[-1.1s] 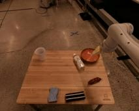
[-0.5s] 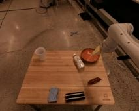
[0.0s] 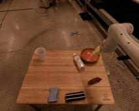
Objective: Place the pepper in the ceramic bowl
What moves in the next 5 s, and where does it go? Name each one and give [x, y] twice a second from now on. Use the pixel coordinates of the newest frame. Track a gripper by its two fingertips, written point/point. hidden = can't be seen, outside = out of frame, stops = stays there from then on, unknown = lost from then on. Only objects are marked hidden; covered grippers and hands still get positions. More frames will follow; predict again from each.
dark red pepper: [94, 81] [94, 81] [94, 81] [94, 81] [94, 81] [94, 81] [94, 81] [94, 81] [95, 81] [97, 82] [99, 78]
robot's right gripper: [107, 57]/[92, 56] [107, 57]/[92, 56] [107, 57]/[91, 56] [104, 64]/[89, 63] [102, 71]/[88, 67] [102, 77]/[88, 72] [104, 83]/[91, 76] [102, 83]/[89, 77] [99, 82]/[90, 78] [95, 80]/[94, 80] [97, 75]/[97, 75]

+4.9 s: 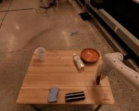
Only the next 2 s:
dark red pepper: [98, 80] [100, 70] [98, 61] [95, 56] [93, 53]
robot's right gripper: [97, 76]/[96, 76] [98, 65]/[97, 65] [94, 58]/[93, 57] [93, 52]/[90, 52] [94, 52]/[84, 50]

